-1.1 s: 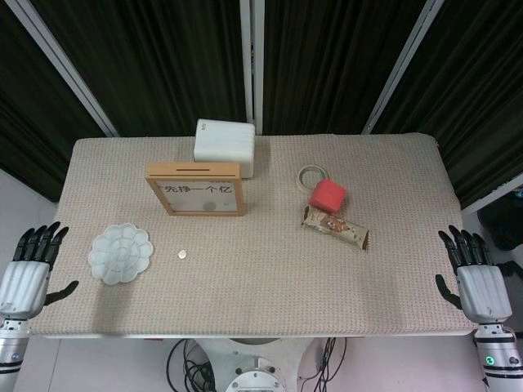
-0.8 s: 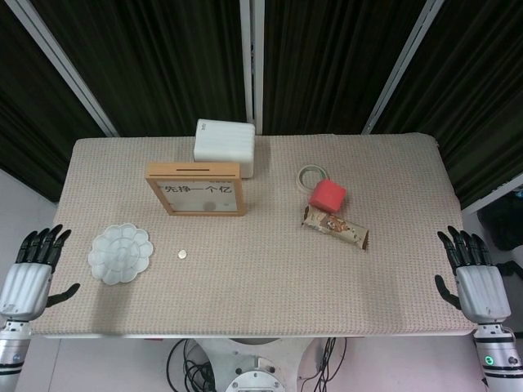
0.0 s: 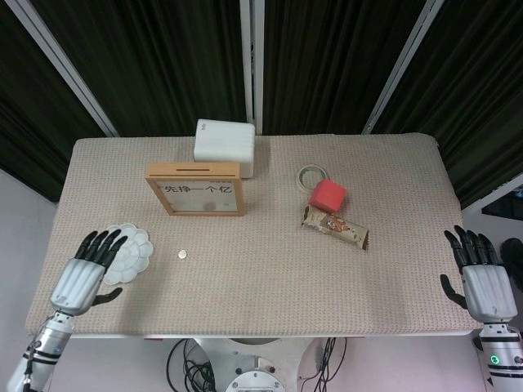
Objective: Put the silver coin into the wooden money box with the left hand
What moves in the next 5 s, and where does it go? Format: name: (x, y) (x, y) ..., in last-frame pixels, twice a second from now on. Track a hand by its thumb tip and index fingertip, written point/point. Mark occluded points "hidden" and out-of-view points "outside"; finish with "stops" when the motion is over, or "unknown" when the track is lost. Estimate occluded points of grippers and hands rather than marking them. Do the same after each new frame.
silver coin: (182, 254) (182, 254) (182, 254) (182, 254) (182, 254) (182, 254) (182, 255) (181, 254) (181, 253) (181, 254) (172, 258)
left robot hand: (122, 289)/(127, 237) (174, 290)/(189, 242) (180, 278)/(190, 243) (180, 268)/(185, 249) (179, 267)/(183, 252) (178, 264)/(181, 255) (181, 261)/(182, 252) (181, 257)/(181, 250) (180, 254)/(179, 250) (180, 255)/(179, 251) (171, 260)/(169, 256)
right robot hand: (443, 275)/(445, 231) (447, 276)/(450, 232) (454, 277)/(458, 233) stops

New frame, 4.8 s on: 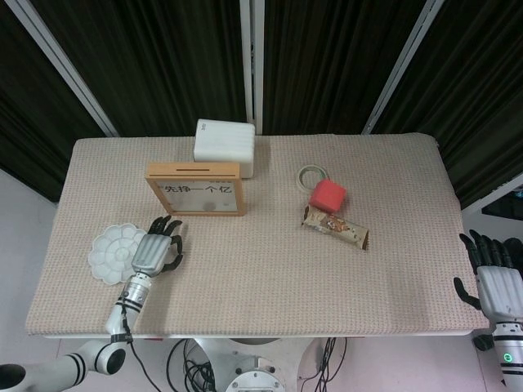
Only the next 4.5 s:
silver coin: (181, 254) (157, 263) (153, 216) (159, 174) (171, 157) (177, 168) (186, 169) (188, 168) (199, 203) (203, 205)
left robot hand: (181, 256)/(180, 252) (156, 266)/(154, 262) (152, 219)/(149, 216) (157, 177)/(155, 173) (169, 159)/(167, 155) (176, 168)/(174, 164) (186, 170)/(183, 167) (187, 167)/(186, 164) (184, 167)/(192, 149) (97, 223)/(88, 178)

